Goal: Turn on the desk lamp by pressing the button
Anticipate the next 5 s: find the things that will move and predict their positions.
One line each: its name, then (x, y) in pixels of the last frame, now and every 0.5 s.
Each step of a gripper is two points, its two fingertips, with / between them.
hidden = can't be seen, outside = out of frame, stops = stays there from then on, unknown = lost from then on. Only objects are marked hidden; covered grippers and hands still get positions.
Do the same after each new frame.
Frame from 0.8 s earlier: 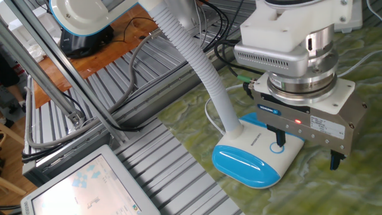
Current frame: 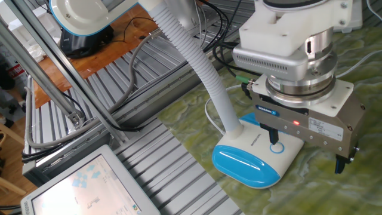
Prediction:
robot gripper: (274, 144)/(338, 173) (272, 149)/(337, 180) (274, 150)/(335, 181) (277, 146)/(333, 176) (272, 144)/(332, 175) (273, 146)/(334, 178) (275, 149)/(336, 180) (276, 150)/(338, 182) (277, 151)/(339, 183) (276, 152)/(337, 183) (276, 152)/(336, 185)

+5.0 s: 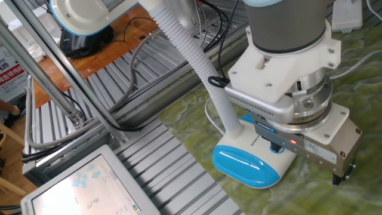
robot gripper: (276, 152)/(336, 185) (279, 152)/(340, 184) (281, 148)/(345, 180) (282, 143)/(348, 174) (277, 113)/(334, 135) (269, 84)/(315, 98) (251, 61)/(279, 69) (251, 59)/(263, 62) (252, 64)/(258, 65) stops

